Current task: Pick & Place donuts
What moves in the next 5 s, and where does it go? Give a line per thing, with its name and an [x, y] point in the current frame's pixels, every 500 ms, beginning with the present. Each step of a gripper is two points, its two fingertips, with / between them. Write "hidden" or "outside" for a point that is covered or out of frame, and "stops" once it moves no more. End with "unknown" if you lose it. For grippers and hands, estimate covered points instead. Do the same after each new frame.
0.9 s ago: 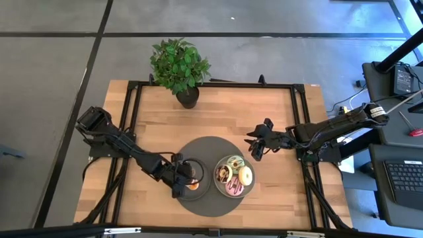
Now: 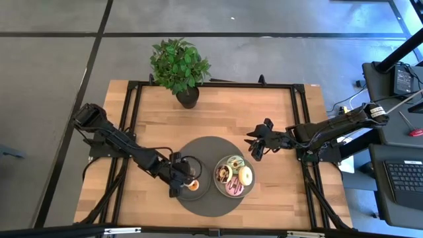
robot's left gripper: [188, 176]/[188, 180] [192, 171]/[191, 176] [195, 167]/[193, 172] [180, 145]/[179, 149] [173, 134]/[173, 138] [170, 126]/[170, 130] stops
robot's right gripper: [244, 140]/[247, 135] [245, 141]/[247, 135] [250, 149]/[251, 144] [260, 144]/[261, 139] [267, 138]/[268, 132] [268, 137]/[269, 131] [268, 137]/[269, 131] [267, 136]/[268, 131] stops

